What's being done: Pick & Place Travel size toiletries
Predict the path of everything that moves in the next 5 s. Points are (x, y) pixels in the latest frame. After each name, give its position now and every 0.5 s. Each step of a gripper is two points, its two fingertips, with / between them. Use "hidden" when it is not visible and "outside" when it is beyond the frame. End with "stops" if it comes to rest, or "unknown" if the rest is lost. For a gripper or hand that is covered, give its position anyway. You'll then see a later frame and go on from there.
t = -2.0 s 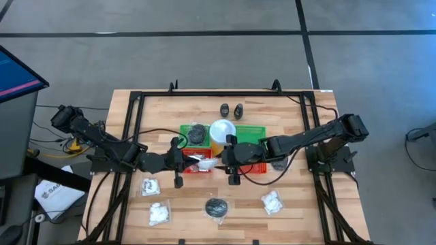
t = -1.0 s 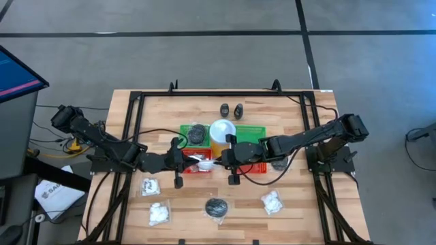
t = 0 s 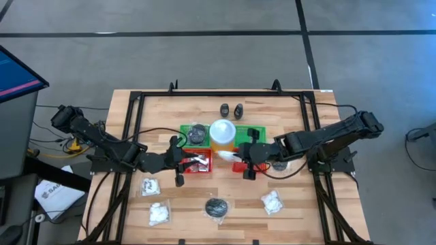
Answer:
bag of white cotton balls: (229, 156) (246, 144) (255, 134) (259, 130) (258, 131) (258, 133) (259, 135) stops
robot's right gripper: (234, 154)/(234, 154) (251, 142)/(251, 142) (259, 131)/(259, 131) (264, 128)/(264, 128) (262, 130)/(262, 130) (260, 133)/(262, 132) (258, 134)/(264, 130) (260, 134)/(267, 129) (260, 155)/(264, 149) (266, 176)/(269, 170) (274, 187)/(278, 182)

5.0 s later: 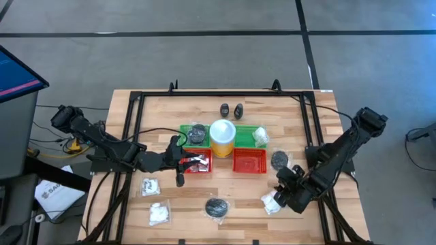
bag of white cotton balls: (272, 202) (272, 202) (272, 202) (272, 203) (271, 205) (271, 202) (271, 188) (268, 170) (262, 151) (258, 135) (255, 130)
robot's right gripper: (274, 187)/(278, 182) (277, 191)/(280, 186) (277, 194)/(281, 190) (275, 198)/(279, 193) (275, 195)/(275, 195) (275, 191)/(275, 191) (274, 181)/(274, 181) (270, 163)/(270, 163) (265, 144)/(265, 144) (259, 130)/(259, 130) (256, 123)/(256, 123)

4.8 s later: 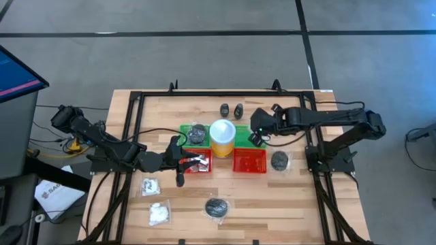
robot's right gripper: (257, 124)/(257, 124) (256, 122)/(256, 122) (257, 125)/(257, 125) (258, 127)/(258, 127) (257, 129)/(259, 126) (262, 135)/(265, 131) (272, 143)/(276, 139) (284, 149)/(288, 146) (290, 150)/(293, 146) (284, 152)/(287, 149) (281, 151)/(284, 148)

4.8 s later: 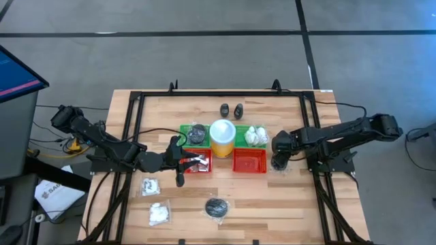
round black item in clear wrapper: (279, 161) (280, 161) (280, 160) (279, 159) (276, 158) (272, 156) (268, 155) (257, 155) (245, 157) (235, 156) (230, 154)
robot's left gripper: (199, 156)/(200, 160) (199, 156)/(200, 160) (199, 156)/(200, 160) (199, 156)/(200, 160) (199, 156)/(200, 160) (199, 156)/(200, 160) (200, 156)/(201, 160) (209, 158)/(210, 162) (221, 156)/(222, 160) (223, 155)/(224, 163) (223, 152)/(224, 160)
robot's right gripper: (283, 152)/(286, 148) (280, 152)/(284, 149) (281, 154)/(284, 151) (281, 152)/(281, 151) (279, 148)/(279, 148) (273, 147)/(273, 147) (270, 147)/(270, 147) (259, 146)/(259, 146) (246, 151)/(246, 151) (238, 150)/(238, 150) (227, 152)/(227, 152)

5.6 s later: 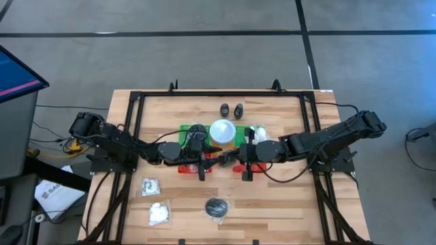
round black item in clear wrapper: (228, 158) (225, 154) (225, 154) (223, 154) (216, 152) (201, 142) (196, 134) stops
robot's left gripper: (222, 150)/(224, 158) (222, 152)/(223, 156) (223, 153)/(223, 154) (223, 154)/(223, 155) (216, 152)/(216, 153) (198, 140)/(198, 141) (193, 132)/(194, 132) (191, 131)/(192, 131) (190, 129)/(191, 130) (193, 133)/(194, 133) (194, 132)/(196, 134)
robot's right gripper: (227, 154)/(227, 154) (226, 151)/(226, 151) (226, 151)/(226, 151) (226, 150)/(226, 150) (226, 152)/(227, 144) stops

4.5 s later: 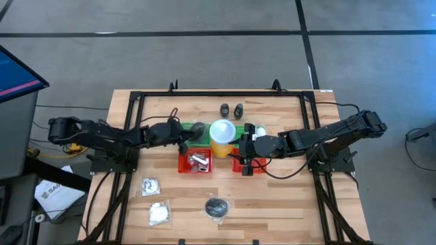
robot's left gripper: (193, 133)/(194, 133) (194, 132)/(196, 134) (192, 128)/(196, 133) (192, 126)/(197, 134) (195, 138)/(198, 147) (196, 153)/(196, 162) (196, 158)/(196, 167) (195, 163)/(195, 171) stops
robot's right gripper: (227, 154)/(228, 144) (228, 154)/(228, 144) (228, 154)/(228, 144) (229, 155)/(229, 146) (231, 173)/(230, 164) (230, 191)/(229, 183) (230, 204)/(230, 196) (228, 207)/(228, 199) (228, 208)/(229, 200) (227, 208)/(228, 201) (225, 208)/(226, 202)

